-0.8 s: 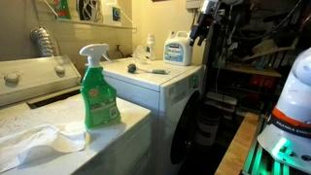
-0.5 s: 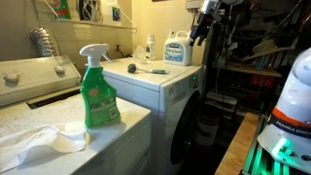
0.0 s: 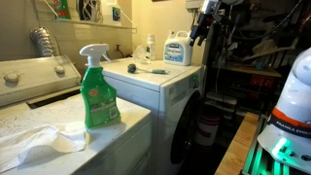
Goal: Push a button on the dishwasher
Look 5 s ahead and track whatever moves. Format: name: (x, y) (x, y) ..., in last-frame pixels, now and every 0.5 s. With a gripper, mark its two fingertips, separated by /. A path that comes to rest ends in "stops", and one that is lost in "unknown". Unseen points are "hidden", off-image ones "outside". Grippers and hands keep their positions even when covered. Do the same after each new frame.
gripper: (198, 46)/(191, 46) (198, 46)/(191, 46) (198, 46)/(191, 46) (198, 46)/(191, 46) (198, 46)/(191, 46) (199, 48)/(192, 49) (205, 60)/(199, 61) (208, 68)/(205, 70) (206, 75)/(205, 75) (204, 80)/(203, 80) (201, 81)/(201, 82)

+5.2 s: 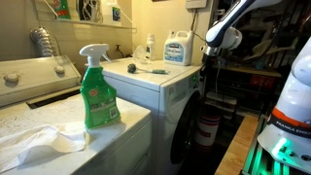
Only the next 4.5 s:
gripper: (201, 81)/(201, 81) (199, 80)/(198, 81) (197, 81)/(197, 81) (196, 80)/(196, 80) (195, 82)/(194, 82) (198, 74)/(197, 74) (220, 55)/(217, 57) (240, 40)/(235, 42) (243, 39)/(238, 41) (243, 39)/(238, 41)

